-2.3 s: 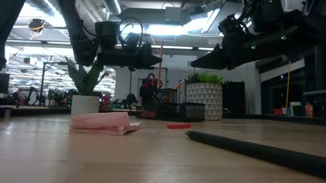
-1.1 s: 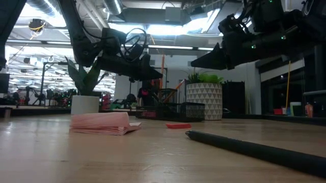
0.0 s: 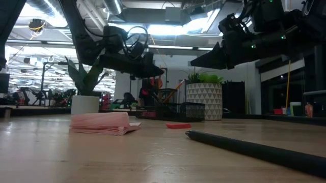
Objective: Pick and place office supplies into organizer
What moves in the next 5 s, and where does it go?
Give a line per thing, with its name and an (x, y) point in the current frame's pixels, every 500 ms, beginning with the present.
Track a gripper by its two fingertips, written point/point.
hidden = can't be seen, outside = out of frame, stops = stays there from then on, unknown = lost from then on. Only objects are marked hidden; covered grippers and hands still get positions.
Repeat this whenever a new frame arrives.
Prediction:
orange pencil: (160, 86) (168, 91) (173, 93) stops
robot's left gripper: (162, 73)/(164, 72) (167, 62)/(169, 61) (170, 53)/(171, 53) (151, 25)/(151, 25) (120, 29)/(120, 29) (105, 39)/(105, 39) (99, 35)/(98, 35) stops
robot's right gripper: (191, 63)/(191, 64) (191, 64)/(191, 64) (191, 65)/(191, 66) (191, 64)/(191, 64) (186, 54)/(186, 55) (191, 49)/(191, 49) (200, 78)/(200, 78) (217, 95)/(218, 95) (225, 97)/(226, 98) (224, 104)/(232, 108) (224, 123)/(231, 125)

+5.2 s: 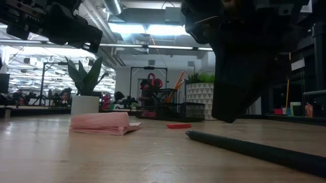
black pen: (260, 150) (266, 148) (271, 146) (265, 142) (262, 136) (252, 124) (230, 104) (209, 83) (194, 66) (181, 52) (174, 49)
robot's left gripper: (96, 35)/(96, 35) (97, 37)/(96, 36) (96, 37)/(96, 37) (96, 37)/(96, 37) (96, 37)/(96, 37) (96, 37)/(96, 37) (96, 37)/(96, 37) (97, 39)/(96, 38) (108, 44)/(108, 44) (119, 40)/(118, 40) (125, 44)/(125, 44)
robot's right gripper: (218, 121)/(227, 124) (218, 148)/(226, 148) (239, 152)/(245, 148) (243, 152)/(244, 150) (243, 152)/(243, 150) (227, 129)/(227, 128) (196, 107)/(196, 107) (196, 84)/(196, 85) (180, 66)/(180, 67) (175, 39)/(175, 39) (171, 41)/(171, 41)

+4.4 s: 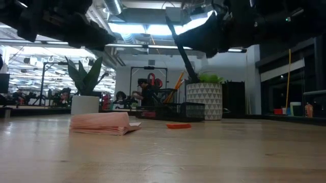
black pen: (182, 52) (174, 51) (175, 44) (168, 52) (160, 61) (161, 67) (162, 73) (162, 76) (162, 76) (166, 98) (166, 98)
robot's left gripper: (115, 40)/(114, 40) (124, 45)/(124, 45) (129, 42)/(129, 42) (129, 43)/(129, 43) stops
robot's right gripper: (176, 40)/(176, 41) (171, 42)/(171, 42) (173, 36)/(174, 36) (171, 36)/(171, 36) (159, 53)/(159, 54) (159, 62)/(160, 62) (160, 69)/(161, 69) (160, 67)/(161, 68) (159, 67)/(161, 68) (158, 65)/(160, 66) (143, 58)/(146, 59)

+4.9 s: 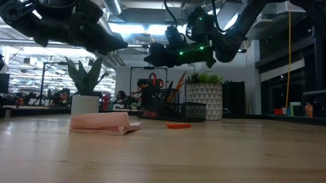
robot's left gripper: (128, 46)/(128, 46) (127, 42)/(127, 42) (128, 39)/(128, 39) (138, 48)/(138, 48) (142, 52)/(142, 52) (157, 44)/(157, 43) (179, 44)/(179, 44) (183, 61)/(183, 60) (181, 65)/(181, 65) (175, 71)/(178, 70) (173, 77)/(177, 73)
robot's right gripper: (145, 59)/(148, 59) (150, 45)/(152, 46) (192, 31)/(192, 31) (203, 27)/(203, 27) (203, 30)/(203, 30) (206, 31)/(205, 31) (211, 30)/(211, 30) (218, 28)/(217, 28) (221, 27)/(221, 27) stops

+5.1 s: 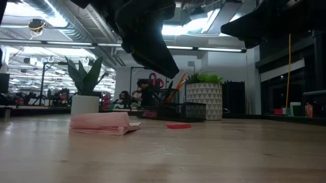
red eraser: (179, 126) (179, 126) (179, 126) (179, 126) (179, 126) (179, 126) (179, 126) (179, 126) (180, 126) (181, 126) (171, 99)
robot's left gripper: (174, 76)/(176, 73) (166, 73)/(172, 68) (160, 88)/(167, 85) (174, 101)/(181, 102) (175, 103)/(185, 103) (173, 119)/(183, 121) (174, 127)/(184, 129) (174, 127)/(184, 130) (174, 129)/(179, 131) (175, 129)/(178, 130) (179, 99)/(180, 99)

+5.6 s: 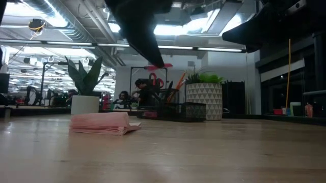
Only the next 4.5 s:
red eraser: (158, 67) (152, 52) (152, 55) (153, 61) (151, 68) (151, 72) (153, 93) (154, 99) (154, 102) (153, 112)
robot's left gripper: (161, 67)/(162, 67) (152, 52)/(152, 50) (155, 53)/(154, 51) (155, 61)/(156, 59) (151, 68)/(152, 68) (151, 71)/(153, 70) (154, 92)/(156, 92) (155, 100)/(157, 100) (153, 99)/(156, 100) (154, 94)/(158, 94)
robot's right gripper: (223, 37)/(223, 37) (223, 36)/(223, 36) (223, 35)/(223, 36) (221, 36)/(221, 37) (209, 47)/(209, 48) (205, 51)/(205, 51) stops

